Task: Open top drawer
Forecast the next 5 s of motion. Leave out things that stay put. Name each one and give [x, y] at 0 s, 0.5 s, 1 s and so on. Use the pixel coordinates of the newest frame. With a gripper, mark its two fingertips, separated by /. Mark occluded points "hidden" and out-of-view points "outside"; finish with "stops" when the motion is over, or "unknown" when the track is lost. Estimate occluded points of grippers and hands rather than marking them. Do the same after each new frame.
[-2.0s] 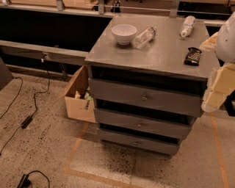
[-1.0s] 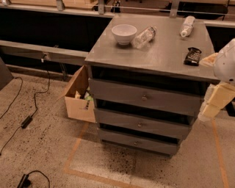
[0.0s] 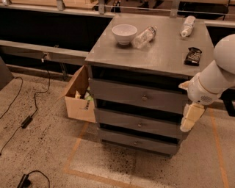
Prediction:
grey wooden drawer: [148, 92] [148, 92] [148, 92] [148, 92] [148, 92] [148, 92] [148, 92] [148, 94] [148, 96] [148, 96] [147, 98]
robot gripper: [179, 86]/[184, 130] [173, 91]/[179, 131] [173, 86]/[177, 125] [173, 81]/[175, 119] [170, 82]/[172, 118] [169, 83]/[171, 119] [169, 87]/[169, 117] [168, 93]/[169, 113] [168, 100]/[169, 110] [168, 100]/[169, 109] [167, 102]/[169, 112]

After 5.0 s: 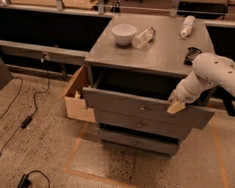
robot gripper: [167, 102]/[169, 112] [166, 105]/[168, 115] [161, 104]/[167, 127] [160, 101]/[172, 134] [161, 102]/[171, 129] [162, 105]/[167, 119] [165, 103]/[167, 105] [164, 100]/[166, 102] [163, 98]/[164, 100] [162, 100]/[163, 102] [161, 102]/[163, 104]

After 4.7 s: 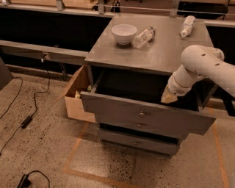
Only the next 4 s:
grey wooden drawer: [146, 101] [146, 101] [146, 102] [146, 105] [145, 109] [144, 115] [144, 119] stops
robot gripper: [161, 101]/[163, 102] [161, 103]/[163, 105] [160, 106]/[162, 108] [159, 110]/[161, 112] [160, 119]/[162, 121] [160, 128]/[162, 130] [158, 136]/[161, 138] [157, 134]/[160, 136] [158, 125]/[160, 127]

